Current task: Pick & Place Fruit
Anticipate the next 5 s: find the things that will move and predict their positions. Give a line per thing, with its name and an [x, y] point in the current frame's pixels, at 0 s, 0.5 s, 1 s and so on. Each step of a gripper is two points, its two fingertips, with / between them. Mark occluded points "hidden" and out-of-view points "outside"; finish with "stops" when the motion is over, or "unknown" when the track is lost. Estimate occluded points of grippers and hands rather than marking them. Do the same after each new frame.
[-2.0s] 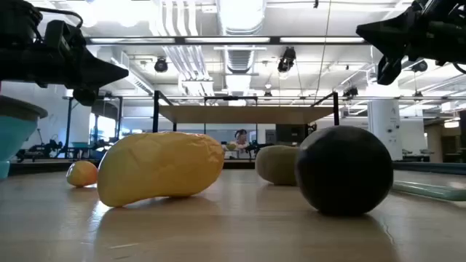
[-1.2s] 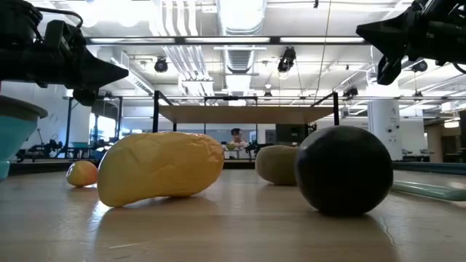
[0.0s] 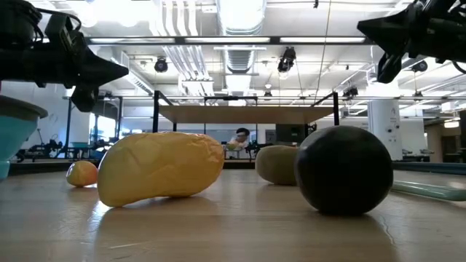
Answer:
robot's left gripper: [128, 84]/[128, 83] [130, 69]/[130, 68] [130, 48]/[130, 47] [118, 78]/[118, 77] [101, 65]/[101, 65] [77, 50]/[76, 49] [73, 65]/[62, 51] [44, 85]/[19, 66] [47, 105]/[19, 90] [39, 131]/[8, 120] [24, 139]/[6, 134]
robot's right gripper: [357, 25]/[357, 25] outside outside outside outside outside outside outside outside outside outside

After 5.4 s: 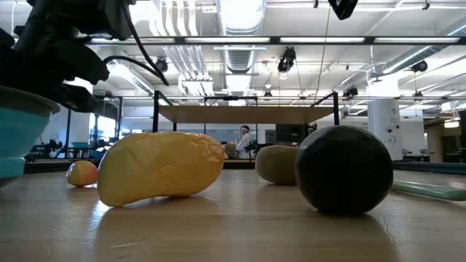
teal collapsible bowl: [17, 132] [51, 76] [84, 20] [186, 28] [210, 63] [209, 73] [208, 82] [203, 86] stops
robot's left gripper: [2, 133]/outside outside [80, 37]/[80, 34] [149, 41]/[151, 40] [173, 61]/[175, 60] [169, 67]/[171, 66] [172, 80]/[174, 79] [166, 83]/[168, 82] [169, 88]/[171, 87] [170, 89]/[174, 87] [166, 90]/[176, 85]
robot's right gripper: outside outside outside outside outside [314, 2]/[314, 2] [314, 2]/[314, 2] [315, 4]/[315, 4] stops

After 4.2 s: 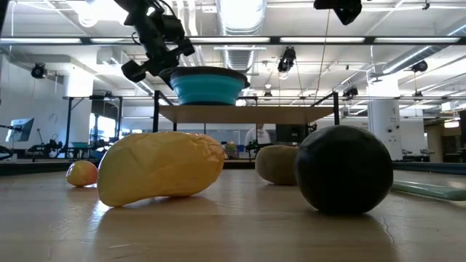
robot's left gripper: [171, 88]/[173, 87] [169, 89]/[175, 86] [165, 91]/[176, 86] [166, 84]/[177, 78] [173, 59]/[182, 51] [173, 34]/[180, 24] [177, 16]/[184, 3] [166, 22]/[171, 9] [146, 45]/[147, 31] [122, 62]/[120, 46] [117, 79]/[114, 66]
robot's right gripper: [314, 6]/[314, 6] [314, 6]/[314, 6] [314, 6]/[314, 6] [314, 6]/[314, 6] [314, 6]/[314, 6] [314, 6]/[314, 6] [314, 6]/[314, 6] outside outside [290, 34]/[290, 34] [294, 64]/[289, 74]

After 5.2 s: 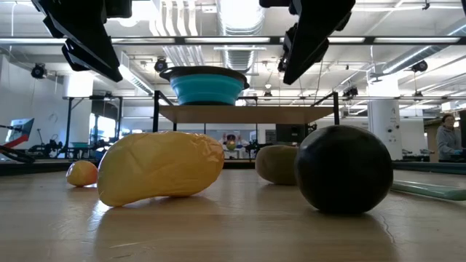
brown kiwi: [281, 165] [281, 165] [280, 165] [279, 165] [276, 124] [272, 73] [268, 22] hidden hidden hidden hidden
robot's left gripper: [118, 79]/[116, 66] [122, 78]/[120, 65] [122, 77]/[120, 65] [122, 77]/[120, 65] [119, 79]/[117, 68] [120, 79]/[118, 67] [125, 92]/[127, 74] [176, 44]/[175, 13] outside outside outside
robot's right gripper: [292, 69]/[287, 85] [285, 114]/[282, 118] [285, 156]/[288, 150] [286, 169]/[290, 162] [284, 153]/[288, 151] [274, 56]/[278, 66] [271, 9]/[275, 23] outside/[252, 14] outside outside outside

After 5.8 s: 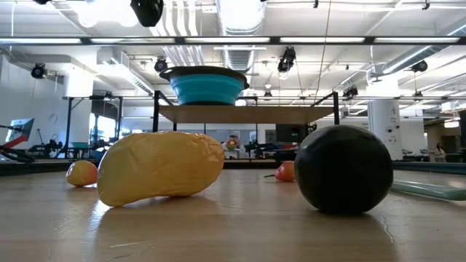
brown kiwi: hidden hidden hidden hidden hidden [197, 3] [191, 17] [187, 39] hidden hidden hidden
robot's left gripper: outside outside outside outside outside [197, 4]/outside [188, 20]/[196, 11] [184, 41]/[193, 34] [193, 67]/[202, 61] [194, 85]/[203, 81] [194, 87]/[204, 83]
robot's right gripper: outside outside outside outside outside outside outside outside/[252, 4] stops

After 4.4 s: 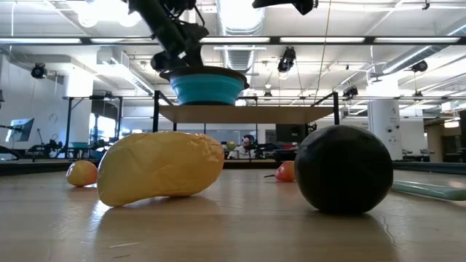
robot's left gripper: [194, 83]/[203, 78] [194, 87]/[204, 83] [194, 85]/[205, 80] [194, 58]/[204, 53] [175, 49]/[183, 40] [162, 51]/[165, 38] [154, 68]/[158, 54] [160, 63]/[164, 48] [161, 61]/[165, 46] [161, 61]/[165, 47] [157, 65]/[161, 51]
robot's right gripper: outside/[252, 6] outside/[252, 6] outside/[252, 7] [260, 10]/[270, 29] [271, 46]/[278, 59] [301, 88]/[304, 97] [295, 118]/[296, 124] [281, 132]/[284, 136] [280, 167]/[283, 165] [279, 180]/[281, 177] [285, 181]/[286, 180]

